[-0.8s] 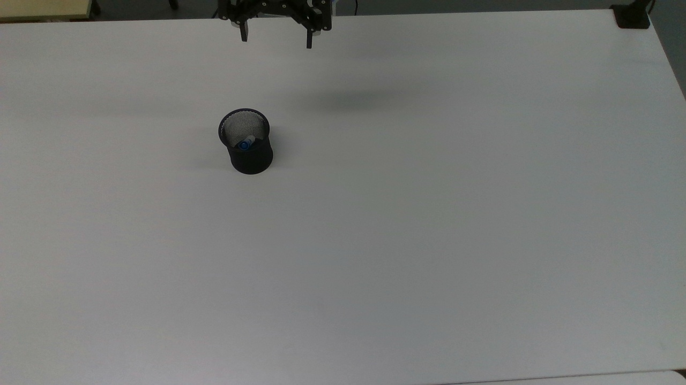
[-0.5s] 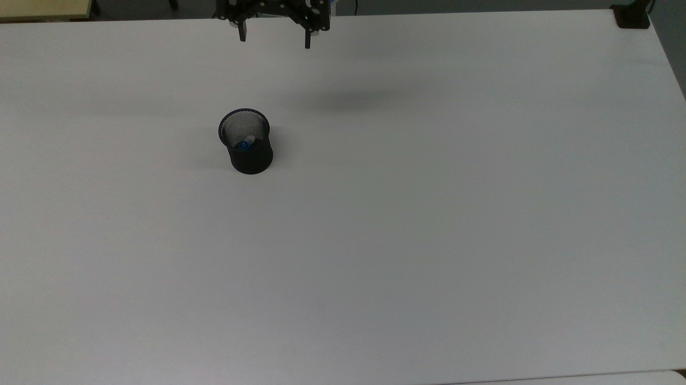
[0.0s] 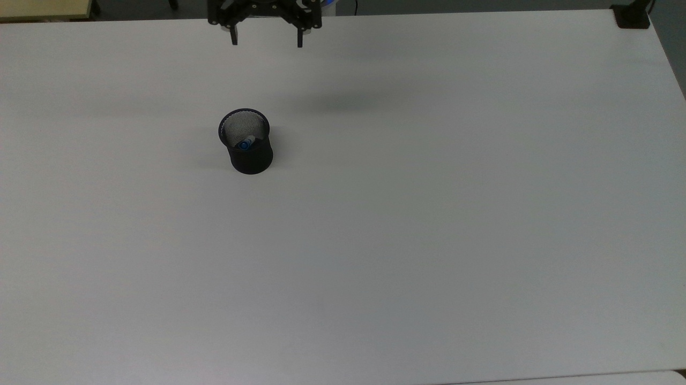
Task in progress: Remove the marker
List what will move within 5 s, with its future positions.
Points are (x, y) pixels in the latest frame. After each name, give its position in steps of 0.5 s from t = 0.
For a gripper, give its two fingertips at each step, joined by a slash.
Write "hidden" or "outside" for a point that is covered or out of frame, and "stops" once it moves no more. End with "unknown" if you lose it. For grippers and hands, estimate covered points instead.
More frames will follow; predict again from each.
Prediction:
blue and white marker: (249, 141) (249, 141) (249, 141) (247, 142) (235, 128) (247, 98) (313, 104) (338, 146) (338, 160) stops
gripper: (240, 42)/(298, 44) (216, 90)/(271, 87) (230, 140)/(265, 137) (244, 149)/(255, 148) (235, 145)/(245, 145) (229, 99)/(241, 98) (316, 105)/(327, 105) (339, 144)/(351, 143) (322, 145)/(369, 145) (299, 78)/(355, 81) (258, 23)/(318, 30)

